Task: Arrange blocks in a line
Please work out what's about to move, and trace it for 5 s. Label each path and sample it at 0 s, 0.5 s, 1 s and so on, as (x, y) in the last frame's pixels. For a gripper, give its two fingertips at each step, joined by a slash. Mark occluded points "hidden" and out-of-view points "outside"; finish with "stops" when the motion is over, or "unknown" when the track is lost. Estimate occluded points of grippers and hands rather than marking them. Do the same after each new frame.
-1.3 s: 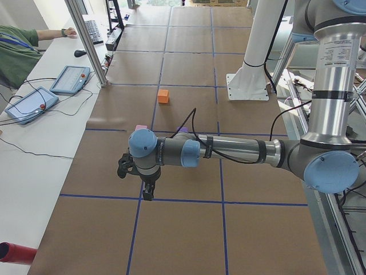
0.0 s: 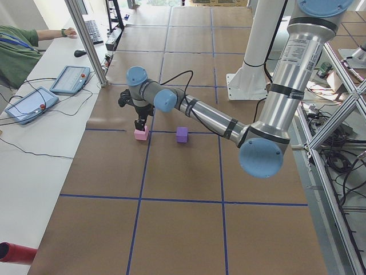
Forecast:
orange cube: (164, 96) (164, 96) (164, 96) (164, 96) (163, 97) (163, 97) (162, 113) (163, 127) (164, 129) (165, 131) (165, 132)
black robot gripper: (139, 130)/(142, 127) (151, 113)/(153, 109) (162, 97)/(162, 93) (164, 96)/(164, 92) (164, 98)/(164, 94) (164, 101)/(164, 95) (163, 118)/(162, 112) (163, 131)/(162, 126) (161, 131)/(160, 126) (158, 132)/(157, 127) (147, 143)/(148, 138)

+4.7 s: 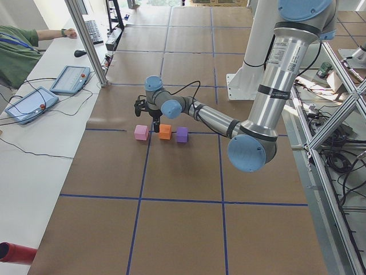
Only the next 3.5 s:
black robot gripper: (157, 132)/(156, 127) (140, 150)/(143, 145) (138, 180)/(141, 176) (136, 210)/(141, 206) stops

